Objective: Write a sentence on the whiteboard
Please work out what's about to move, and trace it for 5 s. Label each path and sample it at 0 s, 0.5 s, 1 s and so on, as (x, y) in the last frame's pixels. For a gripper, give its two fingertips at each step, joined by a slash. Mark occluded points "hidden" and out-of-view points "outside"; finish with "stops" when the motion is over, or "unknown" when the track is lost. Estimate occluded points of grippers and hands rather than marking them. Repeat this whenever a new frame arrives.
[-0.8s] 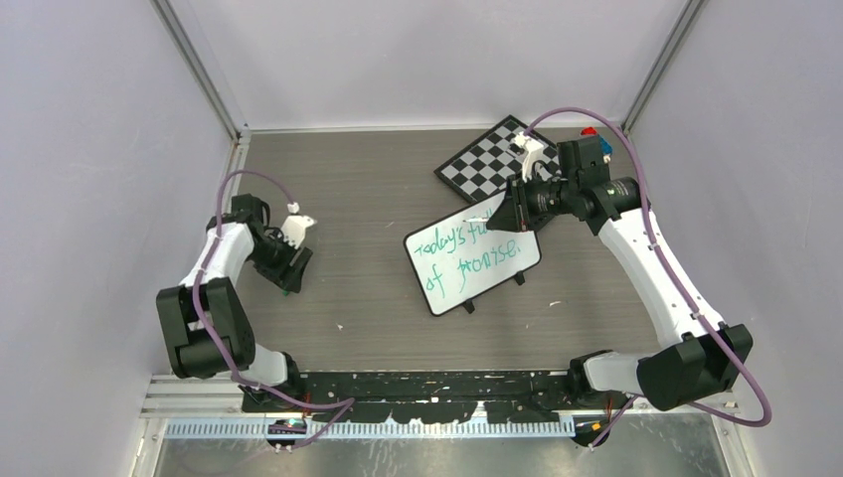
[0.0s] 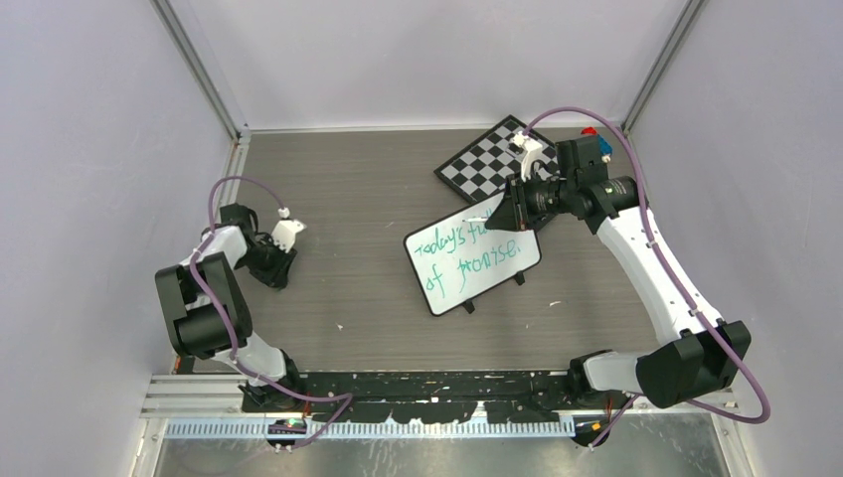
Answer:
white marker pen: (487, 220) (474, 213) (452, 219) (437, 233) (433, 243) (431, 246) (431, 247) (431, 252) (431, 253) (432, 254) hidden
green marker cap: hidden hidden (375, 244) (391, 250) (394, 251) (397, 254) (398, 257) (398, 257) (401, 260) (405, 260) hidden
robot's left gripper: (280, 280)/(286, 285) (310, 265)/(311, 266) (374, 244)/(374, 246) (392, 249)/(393, 251) (394, 252)/(394, 253) (395, 254)/(395, 256) (397, 259)/(397, 260) (396, 258)/(396, 260) (398, 261)/(398, 263) (403, 262)/(403, 264) (409, 261)/(410, 263)
robot's right gripper: (489, 224)/(491, 223) (484, 214)/(486, 213) (454, 226)/(455, 225) (439, 237)/(440, 236) (435, 249)/(435, 248) (434, 251)/(435, 250) (435, 252)/(435, 251) (434, 256)/(435, 255) (434, 257)/(435, 256) (432, 260)/(433, 258) (427, 261)/(428, 260)

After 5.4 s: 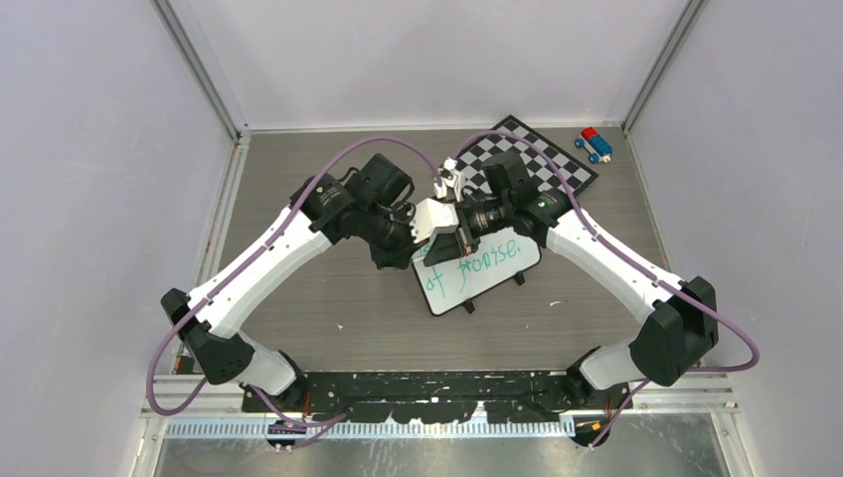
white marker pen: hidden hidden (440, 240) (434, 248) (430, 258) (431, 233) (356, 219) (333, 256) (324, 264) stops
green marker cap: hidden hidden (418, 244) (413, 255) hidden (402, 244) hidden hidden (308, 278) stops
robot's left gripper: (409, 263)/(409, 264) (413, 246)/(416, 258) (386, 229)/(395, 257) (412, 249)/(414, 265) (415, 269)/(416, 274) (407, 253)/(408, 256) (331, 223)/(335, 224) (319, 276)/(322, 278) (322, 280)/(329, 285) (314, 264)/(338, 280) (283, 202)/(315, 204)
robot's right gripper: (424, 264)/(425, 263) (427, 253)/(429, 253) (441, 245)/(442, 245) (432, 257)/(433, 256) (430, 265)/(431, 264) (449, 237)/(457, 231) (528, 197)/(542, 200) (545, 209)/(561, 216) (544, 211)/(560, 219) (546, 209)/(563, 216) (562, 196)/(586, 201)

